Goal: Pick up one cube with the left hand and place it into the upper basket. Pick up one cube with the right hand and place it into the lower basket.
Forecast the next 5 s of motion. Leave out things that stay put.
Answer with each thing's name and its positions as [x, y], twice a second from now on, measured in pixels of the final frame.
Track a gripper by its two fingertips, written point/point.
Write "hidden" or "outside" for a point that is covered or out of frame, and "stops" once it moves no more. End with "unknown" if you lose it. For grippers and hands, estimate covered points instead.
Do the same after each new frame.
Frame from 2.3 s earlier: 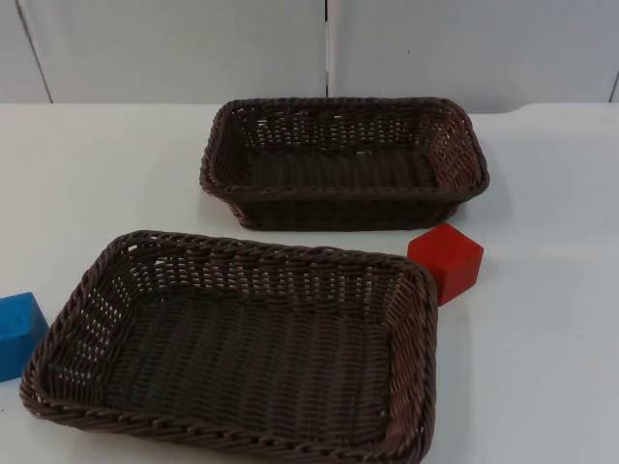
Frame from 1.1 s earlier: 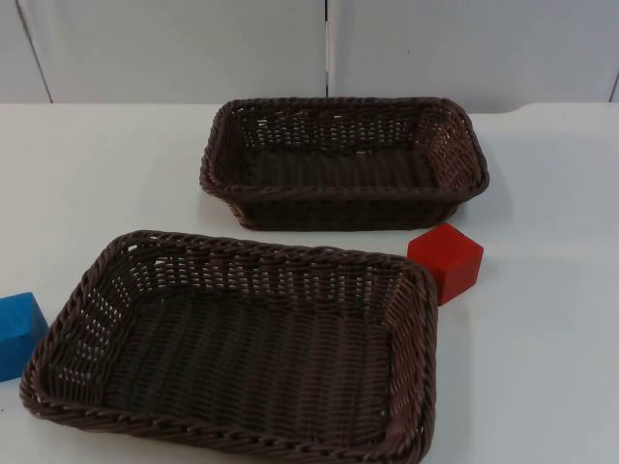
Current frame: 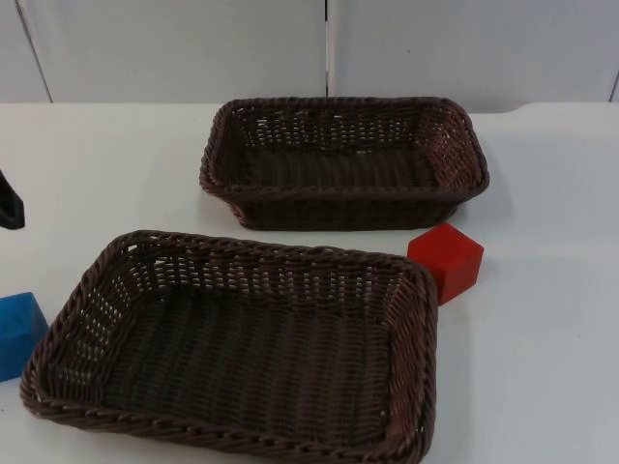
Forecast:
left gripper: [19, 226]/[0, 236] [25, 271]/[0, 279] [12, 251]/[0, 261] outside [20, 226]/[0, 236] [34, 263]/[0, 273] [42, 306]/[0, 316] [41, 333]/[0, 340] outside outside outside

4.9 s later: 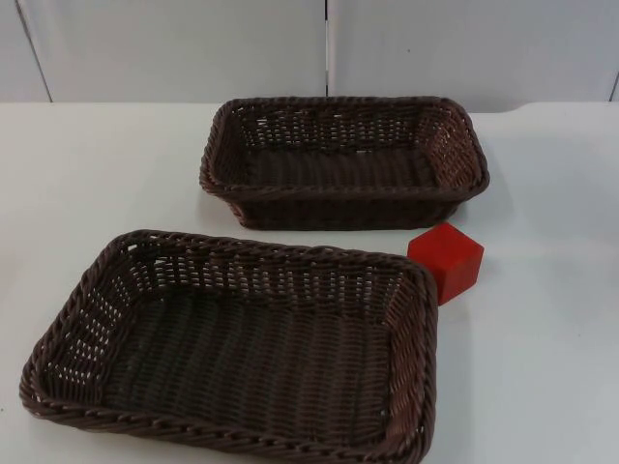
blue cube: hidden [14, 153] [54, 136] [122, 109] [243, 104] [278, 125] [292, 153] [301, 160] stops
left gripper: outside [48, 135]/[0, 140] [90, 123]/[30, 125] [161, 103]/[80, 100] [277, 99]/[207, 93] [309, 119]/[244, 114] [322, 143]/[257, 138] [337, 131]/[255, 130] [335, 59]/[244, 61] outside outside

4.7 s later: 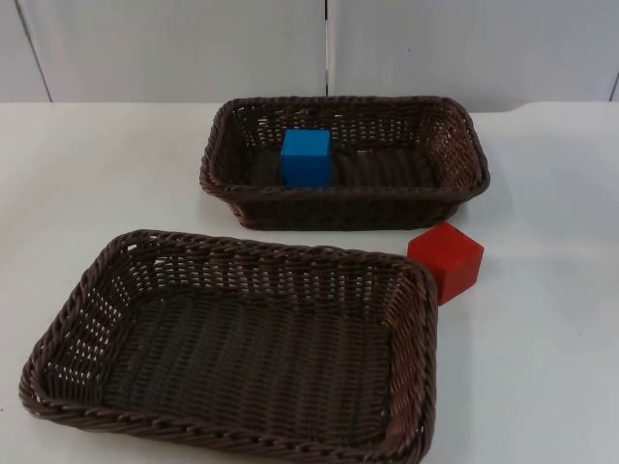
left gripper: outside outside [162, 11]/[53, 0] [84, 85]/[20, 85] [31, 128]/[0, 135] [18, 123]/[0, 133] [4, 119]/[0, 131] stops

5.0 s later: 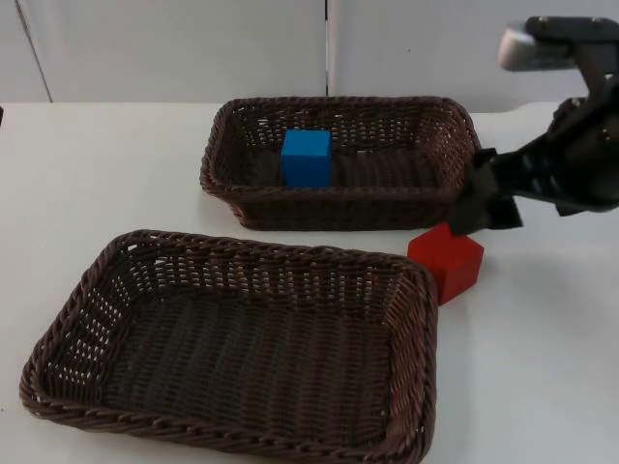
red cube: [445, 263] [445, 263] [445, 263] [445, 263] [448, 264] [470, 160] [485, 128] [447, 146] [366, 187] [326, 212] [317, 230]
right gripper: [454, 231]/[563, 213] [426, 226]/[527, 217] [404, 250]/[501, 243] [388, 256]/[483, 252] [407, 257]/[467, 251] [428, 146]/[498, 139] [439, 112]/[514, 104] [401, 132]/[477, 124] [313, 179]/[397, 166] [269, 207]/[357, 191] [262, 227]/[347, 209]

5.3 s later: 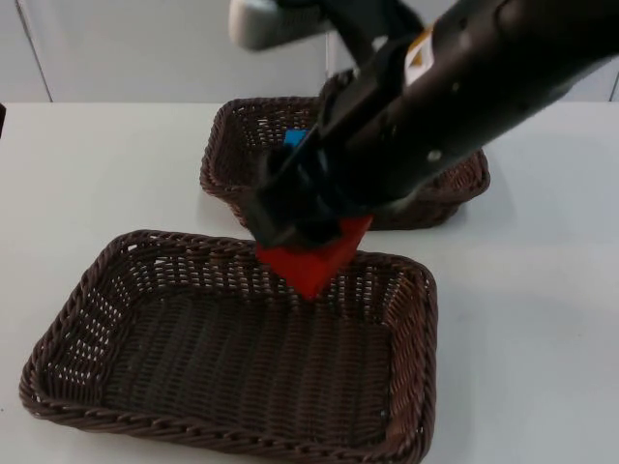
red cube: [314, 241] [299, 317] [292, 355] [285, 357] [280, 355] stops
right gripper: [261, 238]/[343, 220] [240, 325]/[319, 302] [232, 366]/[313, 339] [226, 339]/[315, 310] [226, 251]/[334, 218] [233, 140]/[366, 101] outside outside [580, 29]/[617, 14] outside outside

